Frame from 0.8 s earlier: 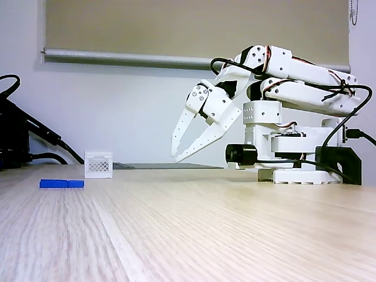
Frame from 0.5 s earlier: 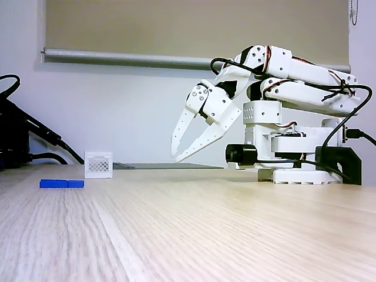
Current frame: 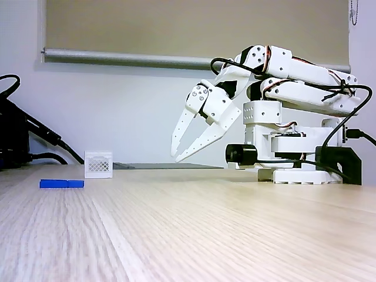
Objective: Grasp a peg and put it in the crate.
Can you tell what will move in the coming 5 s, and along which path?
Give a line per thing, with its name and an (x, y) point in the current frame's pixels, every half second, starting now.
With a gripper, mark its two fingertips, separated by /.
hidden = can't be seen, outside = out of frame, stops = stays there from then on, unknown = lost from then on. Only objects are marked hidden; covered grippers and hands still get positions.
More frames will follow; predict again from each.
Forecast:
blue clothes peg: (62, 184) (62, 184) (62, 184) (62, 184) (62, 184) (67, 183) (75, 151) (84, 127) (90, 146) (95, 161) (95, 161)
gripper: (174, 158)/(174, 158) (196, 173)/(196, 173) (132, 148)/(132, 148) (73, 168)/(68, 166) (66, 184)/(60, 183) (64, 184)/(63, 184) (63, 153)/(62, 152) (87, 108)/(85, 106) (97, 138)/(95, 136) (98, 144)/(87, 139) (93, 146)/(93, 146)

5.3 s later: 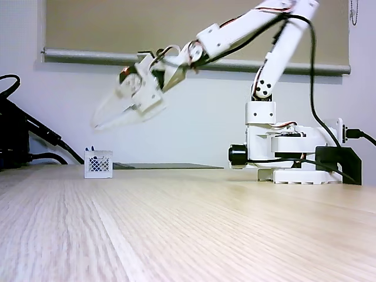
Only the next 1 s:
gripper: (92, 128)/(92, 128) (139, 108)/(138, 108) (161, 135)/(160, 135)

